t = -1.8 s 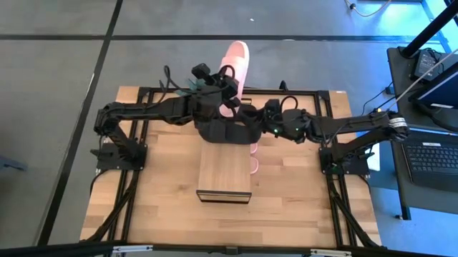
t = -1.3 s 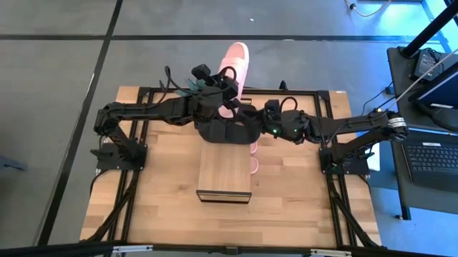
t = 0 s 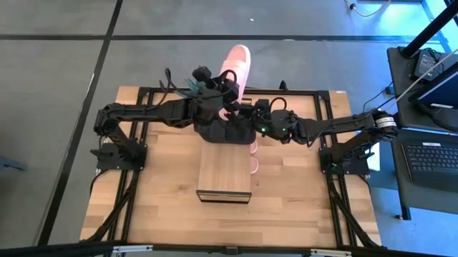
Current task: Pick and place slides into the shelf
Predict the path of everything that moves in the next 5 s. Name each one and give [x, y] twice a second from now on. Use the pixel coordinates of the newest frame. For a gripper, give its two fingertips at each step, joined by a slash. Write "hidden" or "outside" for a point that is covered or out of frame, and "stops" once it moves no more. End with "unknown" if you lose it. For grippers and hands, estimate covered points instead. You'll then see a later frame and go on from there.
pink slide sandal: [234, 82] [232, 81] [228, 81] [240, 84] [259, 106] [288, 158] [291, 187] [286, 192] [280, 191] [274, 191] [266, 191]
robot's left gripper: [227, 71]/[227, 71] [227, 71]/[229, 73] [226, 72]/[234, 81] [220, 94]/[230, 106] [197, 112]/[205, 125] [177, 108]/[185, 116] [177, 116]/[185, 123] stops
robot's right gripper: [226, 114]/[234, 108] [229, 111]/[231, 109] [229, 112]/[231, 110] [238, 105]/[239, 103] [272, 130]/[273, 128] [312, 172]/[313, 170] [319, 193]/[319, 191] [308, 201]/[308, 200] [301, 198]/[301, 197] [296, 197]/[296, 196] [288, 197]/[288, 196]

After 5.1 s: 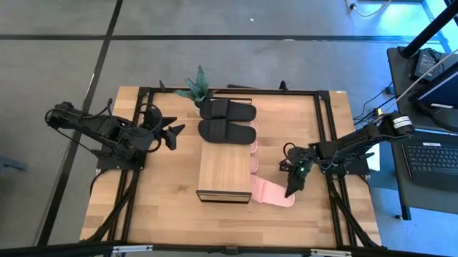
pink slide sandal: [264, 191] [258, 191] [257, 190] [256, 190] [256, 190] [256, 190] [256, 190] [256, 190] [254, 190] [253, 190] [248, 190]
robot's right gripper: [286, 196]/[286, 195] [279, 197]/[279, 195] [278, 195]/[279, 192] [278, 195]/[279, 191] [277, 195]/[280, 191] [279, 183]/[282, 178] [292, 179]/[301, 177] [287, 192]/[298, 191] [281, 198]/[291, 198] [283, 198]/[284, 197] [278, 195]/[278, 195]

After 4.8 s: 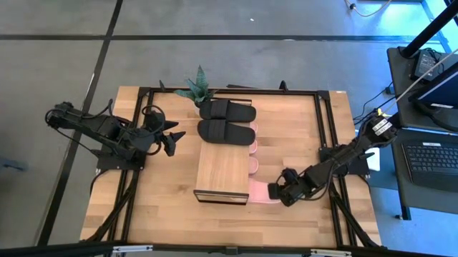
pink slide sandal: [252, 190] [242, 189] [232, 189] [226, 188] stops
robot's left gripper: [179, 124]/[186, 132] [179, 124]/[186, 132] [179, 124]/[186, 132] [179, 124]/[186, 132] [179, 124]/[186, 132] [179, 124]/[186, 132] [175, 116]/[183, 124] [162, 97]/[173, 102] [145, 92]/[154, 98] [151, 101]/[156, 109] [167, 116]/[170, 125]
robot's right gripper: [280, 197]/[281, 197] [271, 191]/[271, 191] [262, 190]/[262, 190] [253, 192]/[253, 192] [251, 192]/[253, 192] [256, 189]/[261, 190] [269, 160]/[273, 156] [276, 120]/[278, 114] [294, 116]/[296, 109] [300, 113]/[302, 107] [303, 112]/[304, 106]

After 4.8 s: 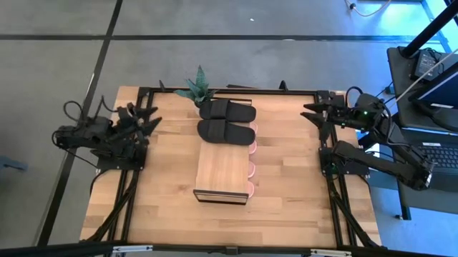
robot's left gripper: [158, 108]/[163, 117] [173, 119]/[176, 128] [176, 118]/[180, 126] [172, 112]/[178, 121] stops
robot's right gripper: [301, 113]/[303, 106] [306, 112]/[308, 105] [313, 113]/[314, 107] [316, 116]/[318, 109] [304, 121]/[306, 114] [295, 122]/[297, 116] [291, 124]/[293, 117] stops

